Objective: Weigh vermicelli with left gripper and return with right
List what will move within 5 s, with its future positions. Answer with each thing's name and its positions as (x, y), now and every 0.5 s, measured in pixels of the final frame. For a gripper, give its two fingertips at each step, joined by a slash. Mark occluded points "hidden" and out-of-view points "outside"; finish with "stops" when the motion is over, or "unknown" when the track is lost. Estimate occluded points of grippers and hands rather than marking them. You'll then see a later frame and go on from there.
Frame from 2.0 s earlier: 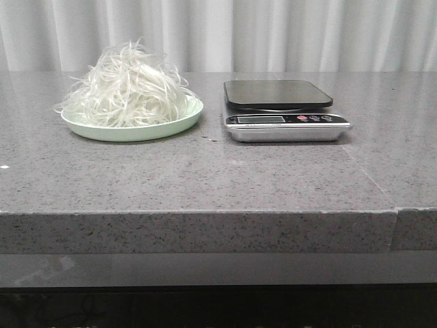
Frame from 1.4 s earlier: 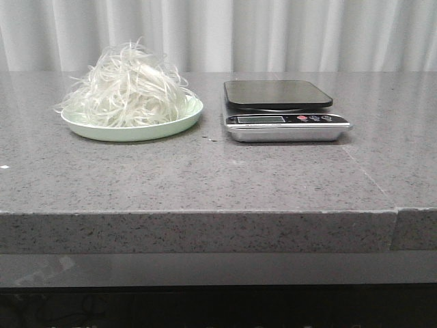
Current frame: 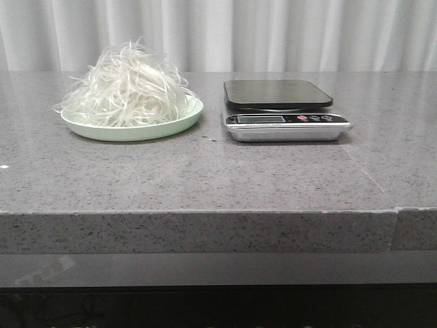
white vermicelli bundle: (128, 90) (128, 90) (128, 90) (128, 90) (128, 90) (128, 91) (128, 94) (133, 54) (186, 49) (254, 57) (282, 60)
left gripper: outside outside outside outside outside (101, 59)/(154, 63) (117, 71)/(148, 74) (125, 22)/(147, 23) (179, 13)/(200, 15) (247, 21)/(270, 25) outside

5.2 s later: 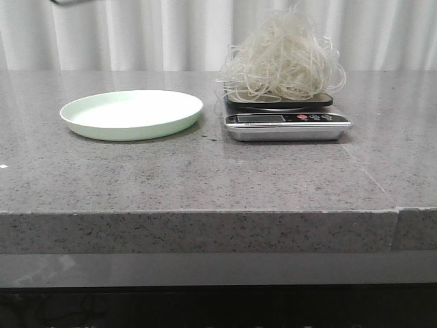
white vermicelli bundle: (283, 60) (283, 60) (283, 60) (283, 60) (283, 62) (282, 64) (282, 66) (233, 43) (172, 13) (139, 69) (135, 88)
right gripper: outside outside outside outside outside outside (280, 57)/(303, 53) outside outside (119, 59)/(145, 54) outside

